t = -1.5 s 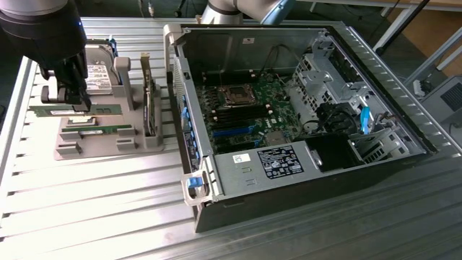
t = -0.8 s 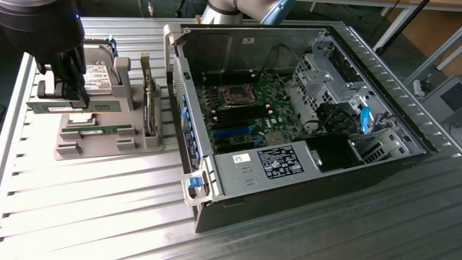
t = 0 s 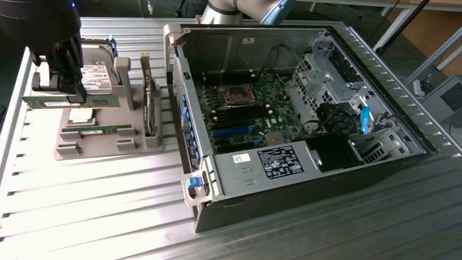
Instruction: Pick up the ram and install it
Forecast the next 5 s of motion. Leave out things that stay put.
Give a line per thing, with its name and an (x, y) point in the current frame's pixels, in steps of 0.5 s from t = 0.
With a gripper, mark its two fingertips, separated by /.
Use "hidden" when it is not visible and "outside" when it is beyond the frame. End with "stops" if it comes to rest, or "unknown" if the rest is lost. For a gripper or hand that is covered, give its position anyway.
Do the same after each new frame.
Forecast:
green RAM stick: (71, 102) (68, 97) (65, 92) (62, 87) (60, 83) (58, 80) (57, 77) (66, 77) (75, 77) (84, 76) (93, 76)
gripper: (79, 100)/(79, 100) (77, 96)/(77, 96) (74, 89)/(74, 89) (72, 84)/(71, 84) (70, 81)/(70, 81) (67, 75)/(67, 76) (67, 74)/(67, 75) (77, 74)/(77, 74) (90, 73)/(89, 74) (97, 73)/(97, 73) (101, 73)/(101, 73)

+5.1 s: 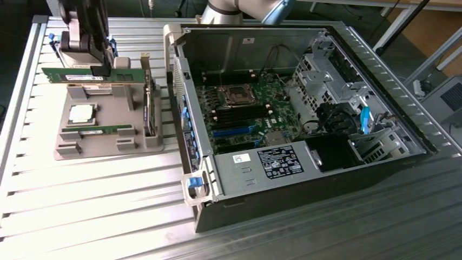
green RAM stick: (95, 76) (99, 76) (104, 75) (107, 75) (109, 75) (112, 75) (116, 75) (121, 74) (126, 74) (131, 74) (136, 74)
gripper: (103, 73)/(103, 73) (108, 72)/(108, 73) (112, 72)/(112, 73) (116, 72)/(116, 73) (119, 72)/(118, 72) (121, 72)/(121, 72) (126, 72)/(126, 72) (129, 72)/(129, 72) (134, 72)/(134, 72) (138, 71)/(138, 72) (144, 71)/(144, 72)

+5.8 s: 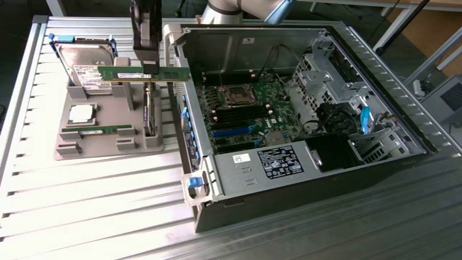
green RAM stick: (144, 74) (151, 74) (159, 73) (169, 73) (178, 72) (183, 72) (188, 72) (193, 72) (197, 71) (200, 71) (203, 71)
gripper: (153, 71)/(153, 71) (158, 71)/(158, 71) (167, 70)/(167, 71) (174, 70)/(174, 70) (184, 69)/(184, 70) (189, 69)/(189, 69) (195, 69)/(195, 69) (201, 68)/(201, 69) (204, 68)/(204, 69) (207, 68)/(207, 69) (210, 68)/(210, 68)

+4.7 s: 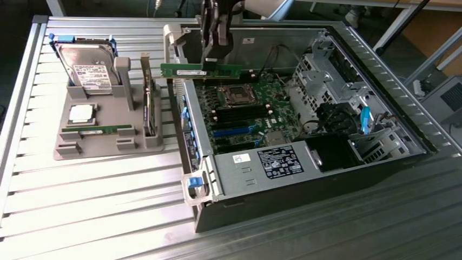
green RAM stick: (201, 71) (204, 71) (207, 71) (211, 71) (214, 71) (220, 70) (225, 70) (228, 70) (231, 70) (235, 70) (241, 69)
gripper: (208, 68)/(208, 68) (211, 68)/(211, 68) (214, 68)/(214, 68) (218, 68)/(218, 68) (221, 67)/(222, 68) (226, 67)/(226, 68) (231, 67)/(231, 67) (236, 67)/(236, 67) (239, 67)/(239, 67) (243, 66)/(243, 67) (247, 66)/(248, 67)

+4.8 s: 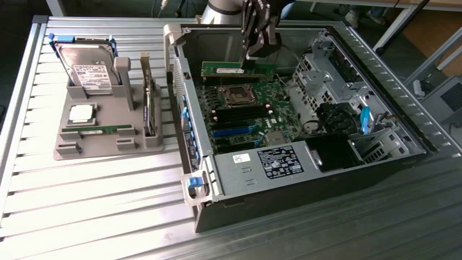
green RAM stick: (239, 69) (243, 69) (246, 69) (250, 69) (253, 69) (257, 69) (262, 69) (265, 69) (269, 69) (275, 69) (280, 69)
gripper: (246, 66)/(246, 67) (250, 66)/(251, 66) (254, 66)/(254, 66) (258, 66)/(258, 66) (260, 66)/(260, 66) (265, 66)/(265, 66) (269, 65)/(269, 66) (273, 65)/(274, 66) (277, 65)/(277, 66) (281, 65)/(281, 65) (287, 65)/(287, 65)

